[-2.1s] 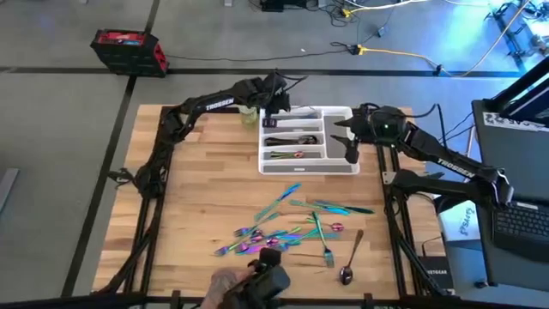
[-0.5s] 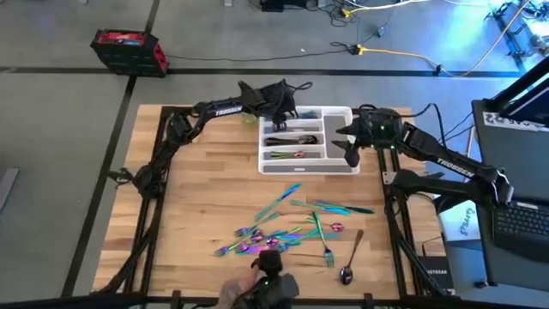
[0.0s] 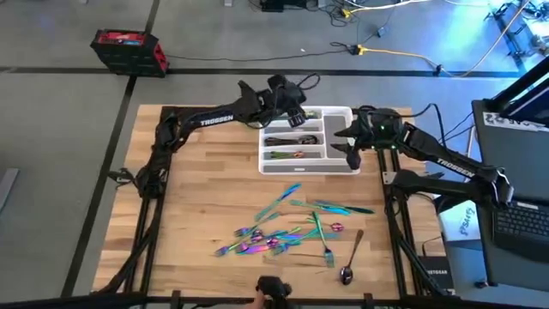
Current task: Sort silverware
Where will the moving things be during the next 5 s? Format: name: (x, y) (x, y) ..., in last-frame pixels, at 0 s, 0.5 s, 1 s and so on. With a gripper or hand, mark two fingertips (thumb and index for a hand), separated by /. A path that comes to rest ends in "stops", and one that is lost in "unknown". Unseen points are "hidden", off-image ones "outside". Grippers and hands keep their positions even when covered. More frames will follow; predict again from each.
spray bottle with black nozzle: (247, 106) (247, 106) (247, 106) (247, 106) (247, 106) (247, 106) (247, 106) (246, 107) (241, 112) (222, 107) (199, 99)
left gripper: (305, 116)/(295, 120) (262, 92)/(249, 94) (256, 94)/(242, 96) (252, 96)/(237, 97) (254, 97)/(238, 97) (254, 97)/(240, 97) (251, 98)/(242, 98) (249, 100)/(241, 100) (244, 106)/(237, 106) (224, 101)/(217, 101) (200, 91)/(193, 93)
right gripper: (334, 134)/(330, 145) (331, 138)/(329, 149) (331, 137)/(328, 148) (330, 136)/(327, 148) (326, 140)/(325, 151) stops
hand on the left: (265, 298)/(259, 290) (212, 282)/(207, 275) (208, 275)/(203, 268) (206, 270)/(201, 261) (209, 267)/(205, 259) (211, 264)/(207, 256) (208, 268)/(204, 260) (205, 285)/(199, 277) (194, 300)/(188, 293) outside outside

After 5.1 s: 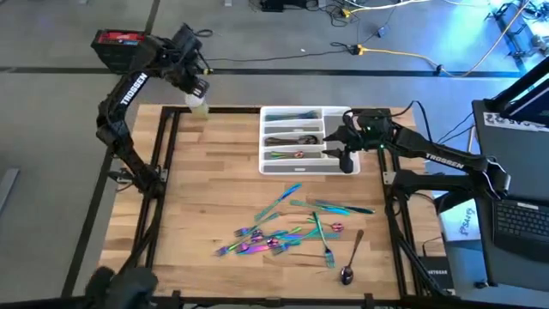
spray bottle with black nozzle: (195, 97) (184, 94) (188, 106) (189, 113) stops
iridescent fork: (236, 244) (236, 244) (236, 244) (236, 244) (236, 244) (236, 244) (236, 244) (236, 244) (236, 244) (237, 242) (242, 234)
left gripper: (195, 89)/(188, 91) (184, 85)/(178, 88) (187, 95)/(179, 98) (189, 99)/(179, 102) (192, 86)/(179, 90) (221, 108)/(211, 116) (241, 197)/(231, 203) (234, 239)/(229, 248) (230, 245)/(232, 252) (231, 245)/(233, 247) (236, 237)/(238, 240)
right gripper: (323, 139)/(322, 152) (323, 139)/(322, 152) (323, 140)/(322, 153) (323, 140)/(322, 153) (323, 141)/(322, 153) (323, 141)/(322, 153) (313, 155)/(316, 167) (296, 181)/(298, 195) (288, 194)/(289, 208) stops

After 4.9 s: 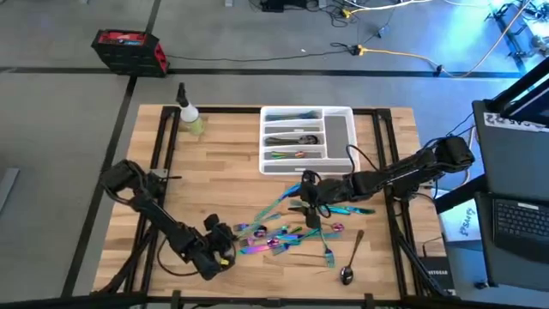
iridescent fork: (241, 235) (247, 228) (255, 211) (267, 172) (270, 160) (272, 158) (272, 156) (273, 153) (279, 135) (294, 115) (312, 104)
left gripper: (235, 239)/(237, 241) (241, 230)/(242, 233) (249, 212)/(250, 214) (262, 169)/(262, 171) (266, 158)/(267, 161) (267, 157)/(268, 159) (267, 155)/(268, 158) (267, 150)/(268, 157) (269, 134)/(274, 144) (273, 122)/(279, 131) (283, 119)/(287, 127)
right gripper: (287, 196)/(287, 209) (284, 184)/(284, 198) (281, 174)/(282, 188) (278, 170)/(281, 182) (272, 164)/(273, 175) (270, 156)/(272, 165) (272, 156)/(273, 162) (272, 155)/(273, 158) (277, 137)/(278, 140) (289, 118)/(290, 121) (301, 117)/(302, 120)

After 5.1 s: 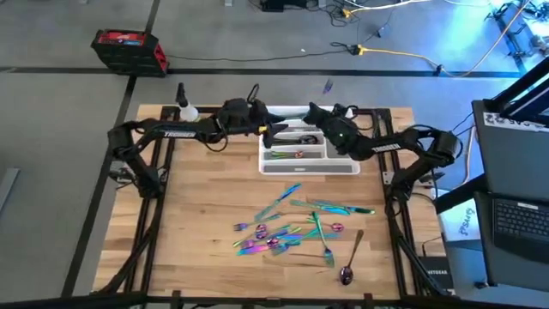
iridescent fork: (316, 102) (302, 109) (295, 111) (294, 112) (293, 115) stops
left gripper: (286, 118)/(288, 126) (283, 123)/(285, 132) (282, 126)/(284, 132) (282, 126)/(284, 129) (281, 124)/(283, 127) (278, 118)/(279, 124) (275, 108)/(274, 117) (272, 99)/(269, 108) (270, 96)/(265, 104) stops
right gripper: (304, 118)/(305, 120) (292, 120)/(293, 123) (285, 119)/(286, 122) (283, 119)/(284, 122) (281, 120)/(283, 124) (280, 120)/(282, 125) (280, 121)/(282, 126) (279, 122)/(281, 127) stops

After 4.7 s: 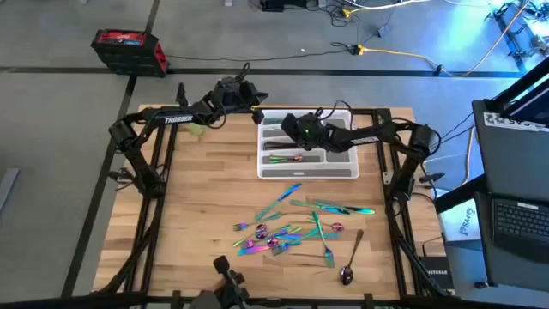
iridescent fork: (256, 222) (256, 222) (256, 222) (256, 222) (256, 222) (256, 222) (256, 222) (256, 216) (254, 207) (253, 197) (251, 189)
left gripper: (269, 95)/(264, 104) (266, 93)/(263, 102) (265, 116)/(262, 126) (263, 146)/(261, 157) (260, 172)/(259, 183) (256, 193)/(256, 202) (251, 214)/(253, 220) (249, 216)/(250, 220) (247, 205)/(247, 208) (245, 194)/(245, 196) (245, 185)/(245, 187)
right gripper: (280, 124)/(281, 129) (279, 127)/(280, 131) (279, 147)/(280, 153) (279, 171)/(281, 181) (280, 190)/(282, 201) (281, 200)/(284, 210) (283, 209)/(285, 219) (281, 206)/(284, 217) (278, 195)/(282, 206) (275, 183)/(279, 195) (265, 181)/(266, 191)

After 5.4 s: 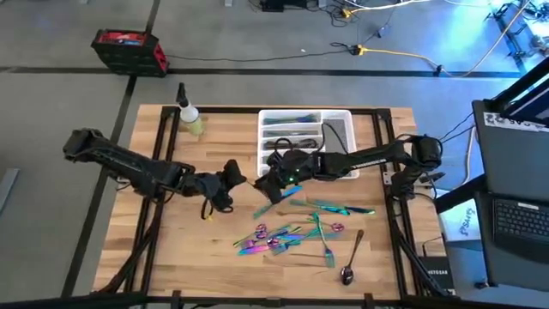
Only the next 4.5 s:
iridescent fork: (250, 183) (250, 183) (250, 181) (253, 177) (258, 162) (264, 138) (273, 138) (274, 139) stops
left gripper: (245, 178)/(245, 180) (246, 178)/(246, 180) (246, 176)/(246, 179) (246, 167)/(249, 173) (247, 160)/(249, 167) (248, 155)/(249, 161) (258, 155)/(260, 169) (268, 152)/(271, 167) (271, 154)/(274, 163) (270, 154)/(271, 159)
right gripper: (255, 181)/(254, 188) (252, 183)/(251, 187) (254, 184)/(254, 187) (254, 181)/(254, 184) (255, 167)/(256, 169) (258, 144)/(259, 146) (265, 142)/(265, 145) stops

